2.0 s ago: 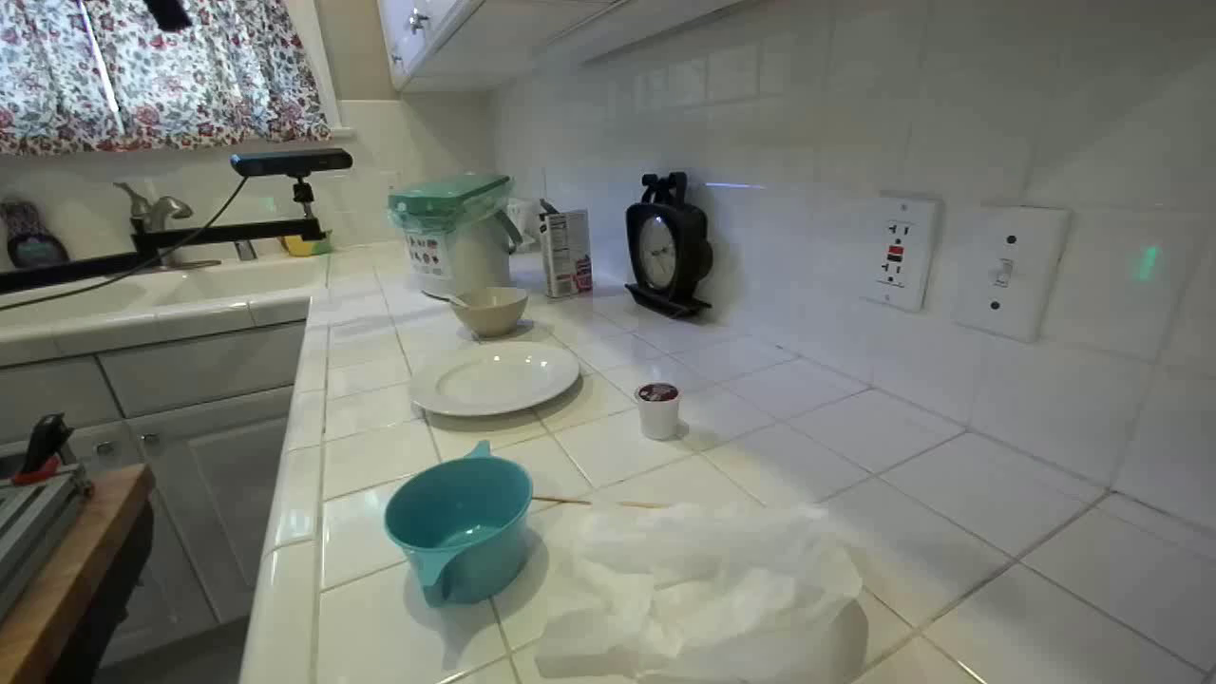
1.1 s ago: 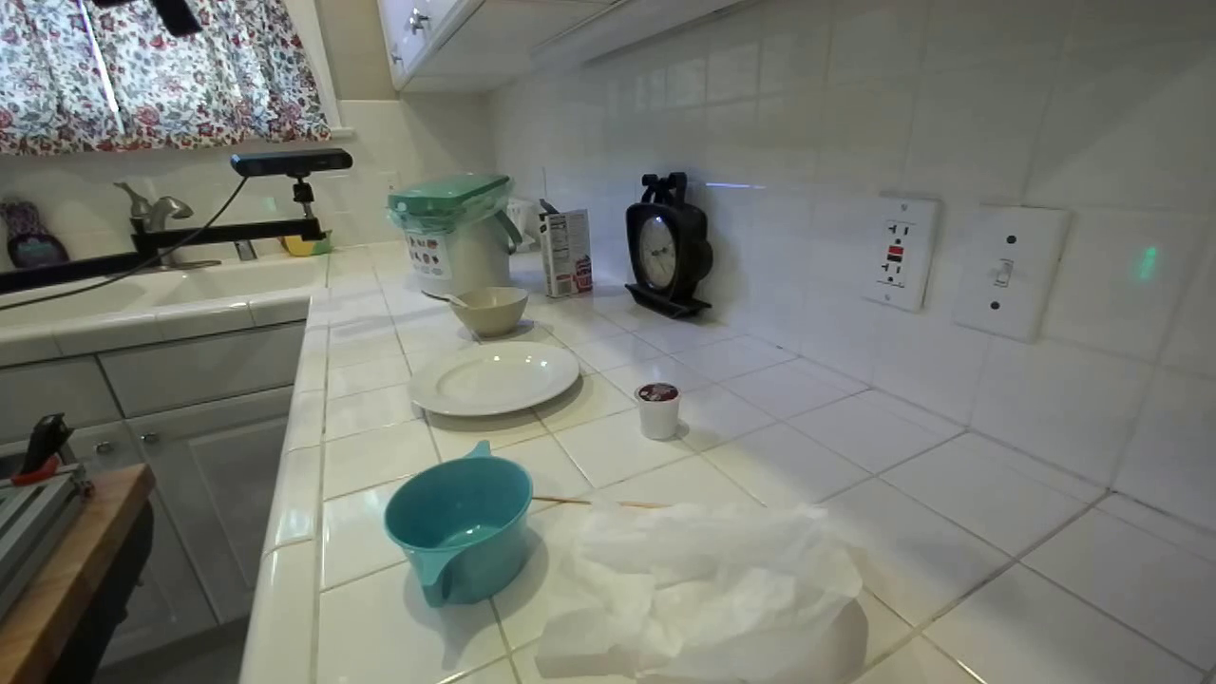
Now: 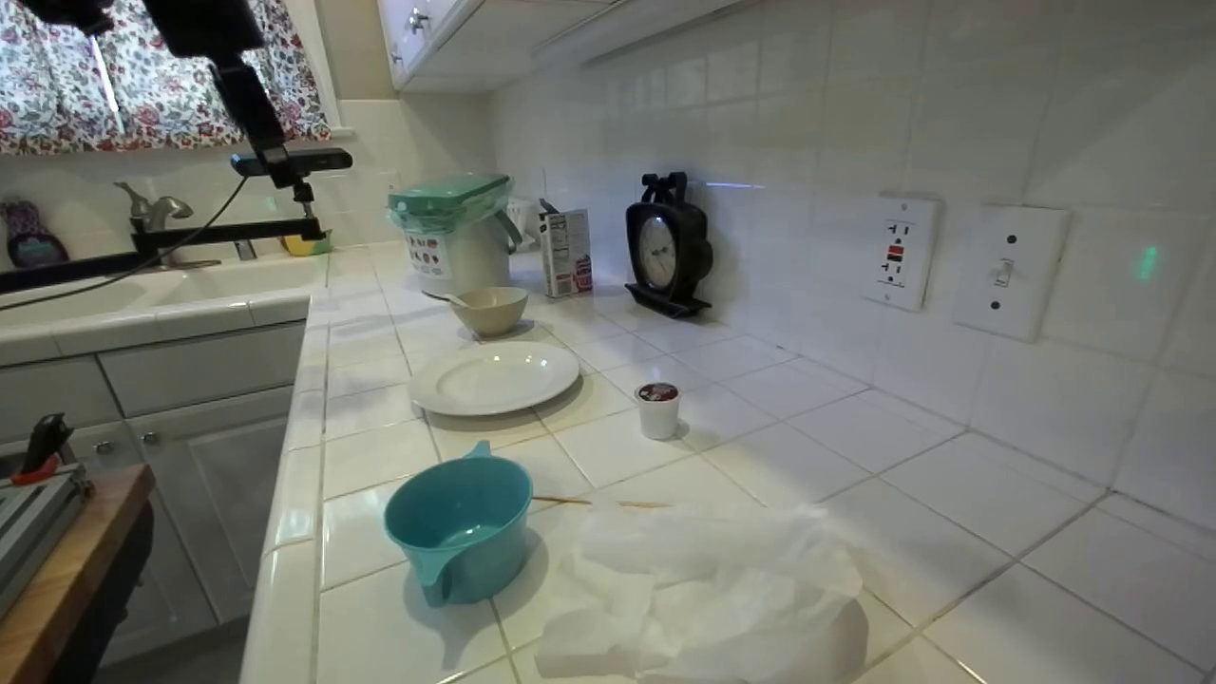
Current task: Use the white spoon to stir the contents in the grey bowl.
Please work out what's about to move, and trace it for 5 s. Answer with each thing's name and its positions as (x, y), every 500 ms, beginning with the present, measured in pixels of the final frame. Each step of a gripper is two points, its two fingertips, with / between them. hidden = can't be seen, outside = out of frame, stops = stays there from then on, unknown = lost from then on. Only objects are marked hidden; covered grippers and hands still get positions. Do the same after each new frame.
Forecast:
gripper: (290, 184)/(277, 168) (331, 236)/(305, 217) (349, 241)/(318, 221) (356, 250)/(325, 227) (414, 265)/(379, 237) (452, 283)/(413, 251) (465, 301)/(427, 266) (468, 320)/(432, 282) (459, 329)/(427, 287) (465, 321)/(441, 276) (468, 321)/(451, 280)

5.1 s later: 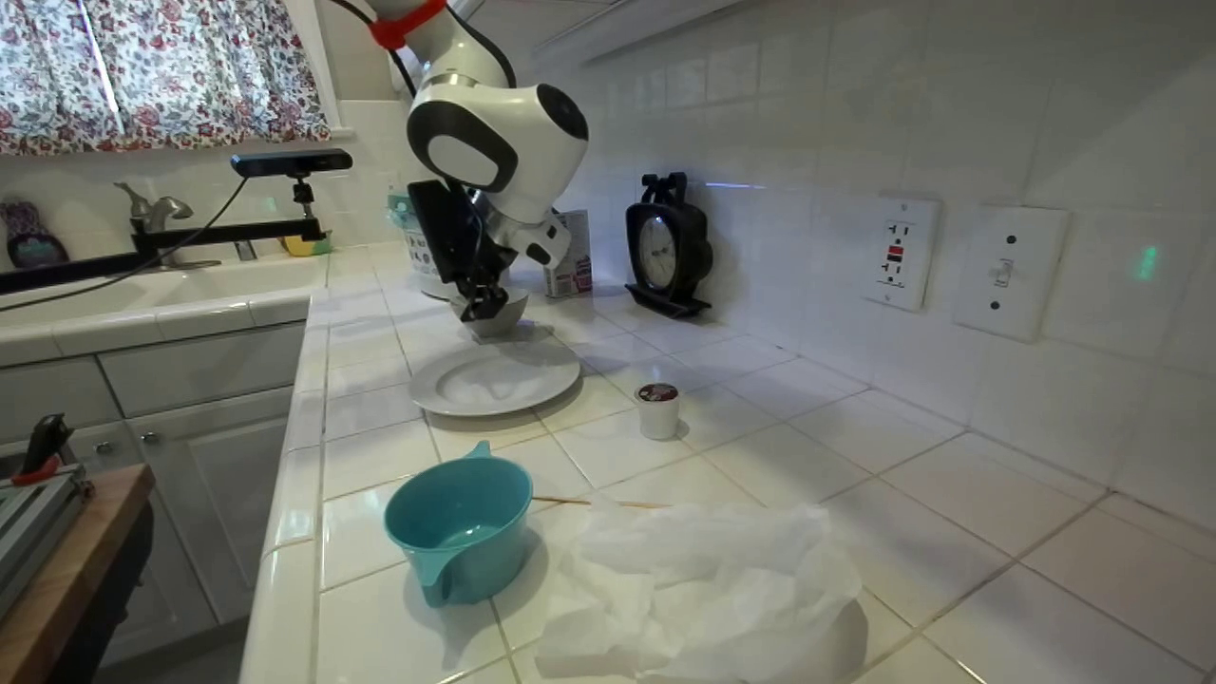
white spoon: (469, 306) (469, 306) (469, 306) (469, 304) (469, 304) (473, 285) (471, 281) (482, 295) stops
gripper: (468, 320)/(453, 283) (466, 314)/(459, 293) (459, 310)/(454, 295) (457, 304)/(454, 296) (456, 301)/(456, 299) (455, 276)/(455, 275) (454, 272)/(454, 271) (467, 286)/(466, 285) (476, 291)/(474, 290) (471, 296)/(470, 296) (465, 293)/(464, 292)

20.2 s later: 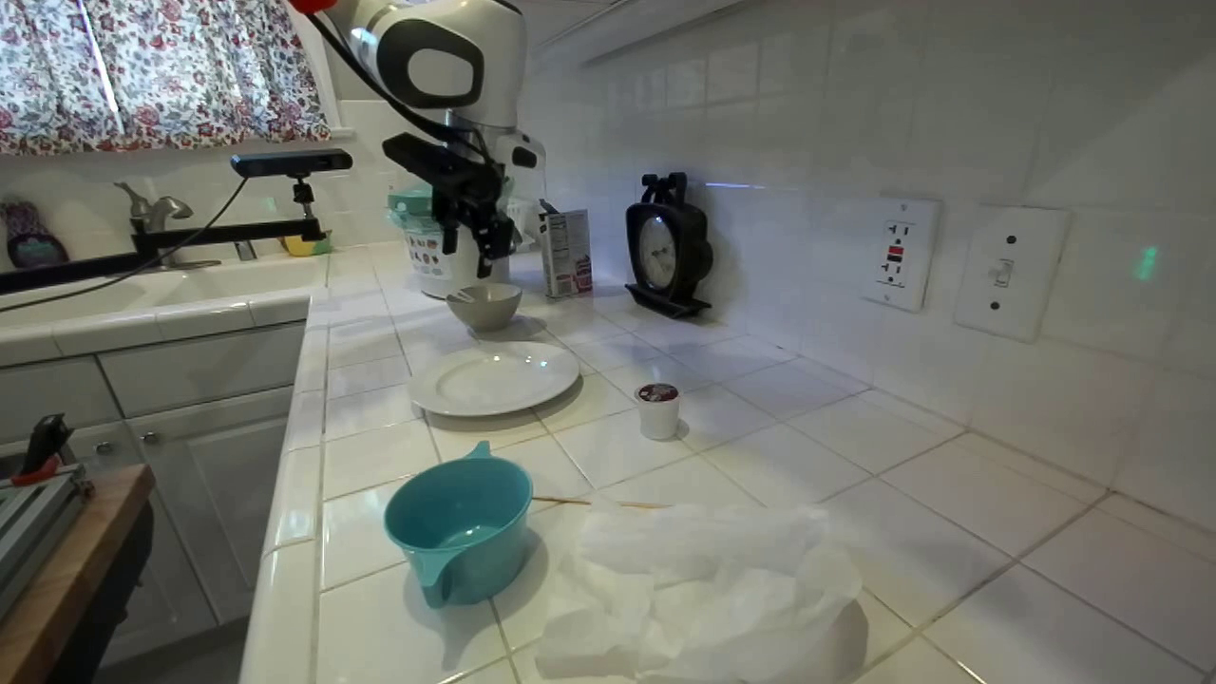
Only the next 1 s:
gripper: (483, 276)/(452, 254) (498, 291)/(465, 266) (502, 252)/(469, 232)

